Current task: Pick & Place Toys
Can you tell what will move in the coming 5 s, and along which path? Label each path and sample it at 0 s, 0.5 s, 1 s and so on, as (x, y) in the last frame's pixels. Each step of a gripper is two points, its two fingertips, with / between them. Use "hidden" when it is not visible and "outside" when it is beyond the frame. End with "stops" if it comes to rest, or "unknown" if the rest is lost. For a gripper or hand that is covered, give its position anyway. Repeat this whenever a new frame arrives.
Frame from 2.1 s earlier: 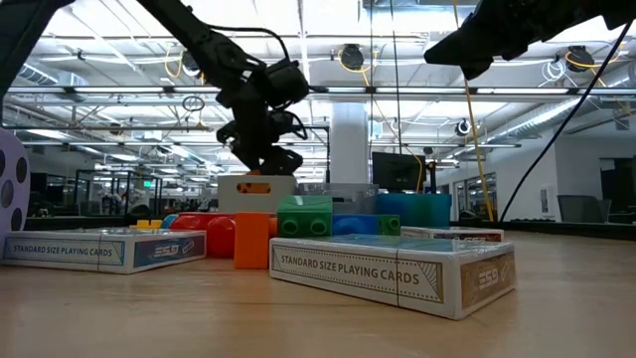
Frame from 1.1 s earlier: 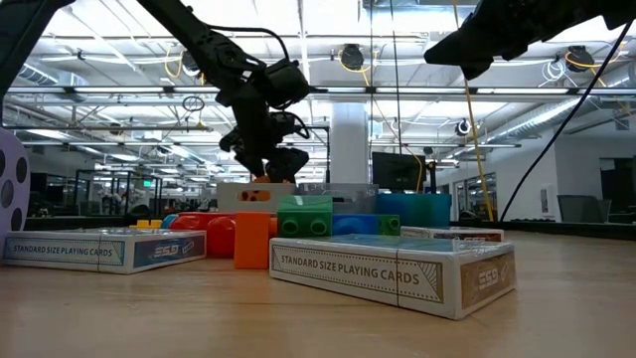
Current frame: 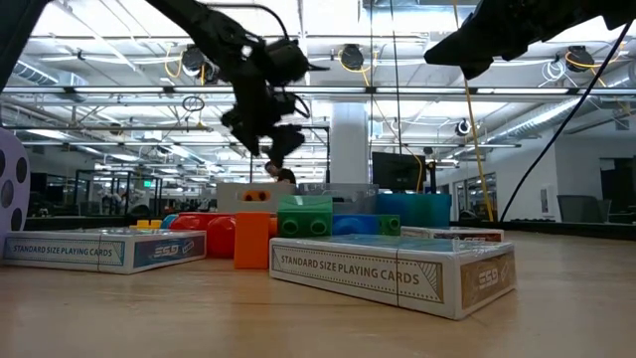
green toy block: (384, 230) (384, 230) (384, 230) (384, 230) (384, 230) (384, 230) (384, 230) (384, 230) (384, 230) (384, 230) (395, 182)
robot's left gripper: (257, 156)/(279, 167) (254, 168)/(261, 168) (260, 195)/(261, 195) (268, 197)/(269, 197) (277, 196)/(281, 196) (276, 188)/(279, 188) (290, 111)/(293, 109) (257, 64)/(257, 59) (257, 70)/(259, 66) stops
robot's right gripper: (428, 57)/(428, 57) (428, 56)/(428, 56) (428, 56)/(428, 56) (428, 56)/(428, 56) (428, 56)/(428, 56) (428, 56)/(428, 56) (430, 59)/(430, 59) (405, 48)/(404, 52) (388, 183)/(371, 188) (392, 229)/(378, 229) (396, 182)/(389, 184)

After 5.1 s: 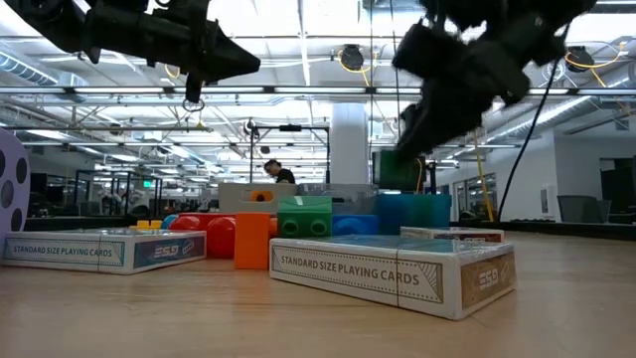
green toy block: (397, 170) (400, 141) (406, 184) hidden hidden hidden hidden hidden hidden hidden hidden
robot's left gripper: (260, 68)/(261, 63) (260, 65)/(261, 61) (258, 66)/(260, 58) (259, 80)/(260, 61) (221, 170)/(208, 170) (236, 213)/(226, 220) (244, 200)/(240, 207) (240, 193)/(234, 196) (241, 223)/(232, 234) (238, 233)/(227, 237) (253, 219)/(244, 222)
robot's right gripper: (397, 159)/(391, 162) (399, 139)/(404, 139) (405, 184)/(413, 183) (387, 150)/(398, 153) (374, 83)/(382, 93) (375, 86)/(382, 95) stops

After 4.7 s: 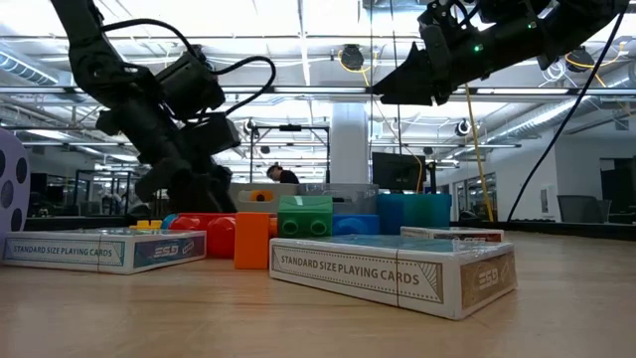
long blue toy brick: hidden hidden hidden hidden (278, 157) (288, 114) (289, 114) (289, 113) (297, 111) (327, 115) (383, 159)
robot's left gripper: (243, 228)/(233, 233) (253, 219)/(245, 221) (254, 233)/(246, 237) (253, 233)/(248, 235) (278, 144)/(278, 142) (290, 114)/(288, 110) (288, 120)/(286, 117) (288, 121)/(285, 117) (288, 121)/(286, 114) (278, 69)/(276, 57) (277, 77)/(274, 66)
robot's right gripper: (376, 90)/(383, 99) (376, 90)/(383, 99) (376, 90)/(383, 99) (376, 90)/(383, 99) (376, 87)/(381, 97) (349, 94)/(350, 102) (306, 102)/(311, 112) (302, 109)/(306, 115) (304, 112)/(306, 116) (340, 109)/(345, 109) (395, 163)/(403, 160)

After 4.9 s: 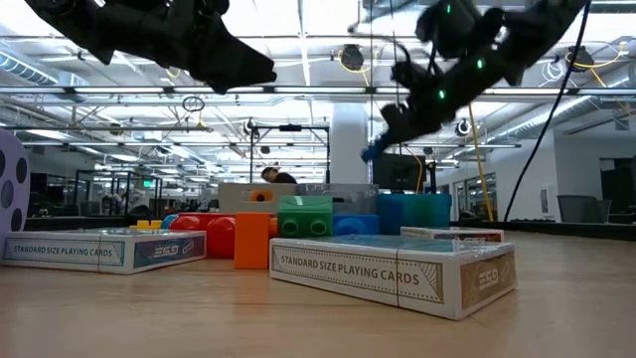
long blue toy brick: (377, 148) (402, 188) (404, 193) (405, 195) (406, 197) (406, 197) stops
blue toy block: hidden hidden hidden hidden hidden hidden hidden (347, 188) (387, 158) (418, 176) (422, 183)
robot's right gripper: (382, 145)/(390, 142) (399, 169)/(413, 168) (382, 153)/(399, 154) (345, 128)/(350, 134) (335, 196)/(337, 193) (337, 235)/(341, 228) (336, 235)/(337, 232) (349, 189)/(350, 190) (389, 152)/(395, 152) (424, 181)/(435, 182) (417, 179)/(430, 181)

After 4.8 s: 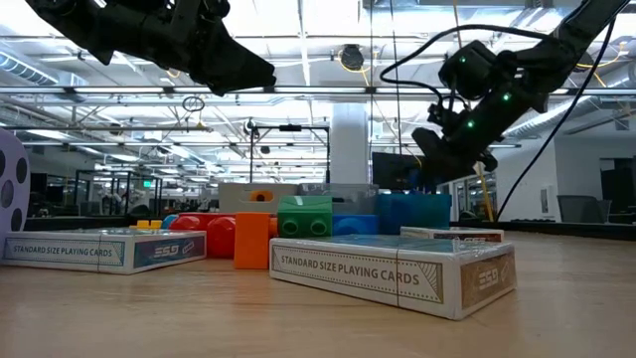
blue toy block: (421, 182) (425, 186) (427, 190) (425, 191) (429, 191) (430, 191) (432, 192) (433, 193) (430, 191) (428, 194) (428, 197)
robot's right gripper: (419, 180)/(431, 182) (414, 177)/(431, 180) (417, 166)/(430, 170) (423, 165)/(428, 170) (430, 172)/(431, 173) (433, 178)/(433, 178) (422, 170)/(422, 170) (436, 184)/(436, 184) (438, 180)/(438, 180) (432, 170)/(432, 170) (410, 160)/(410, 160)

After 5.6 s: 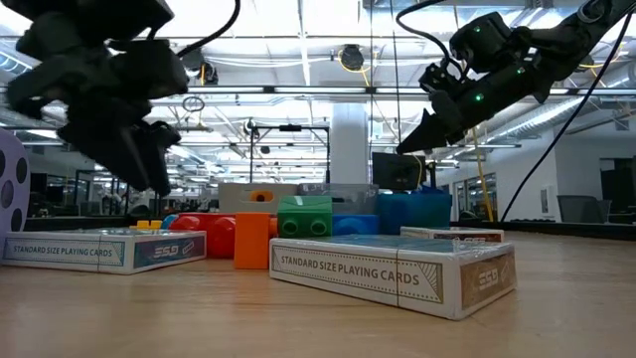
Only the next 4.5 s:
yellow toy brick: (151, 231) (154, 232) (151, 230) (154, 228) (159, 225) (171, 217) (247, 139) (304, 122) (314, 133) (312, 134)
robot's left gripper: (169, 193)/(148, 188) (156, 230)/(132, 229) (181, 194)/(177, 196) (156, 215)/(168, 214) (150, 240)/(166, 241) (168, 237)/(168, 240) (249, 135)/(252, 135) (315, 130)/(317, 127) (317, 145)/(319, 142) (317, 146)/(318, 143)
robot's right gripper: (399, 148)/(399, 148) (399, 148)/(399, 148) (399, 148)/(399, 148) (399, 148)/(399, 148) (399, 148)/(399, 148) (399, 148)/(399, 148) (399, 148)/(399, 148) (381, 117)/(383, 120) (342, 112)/(344, 125) (319, 133)/(318, 144)

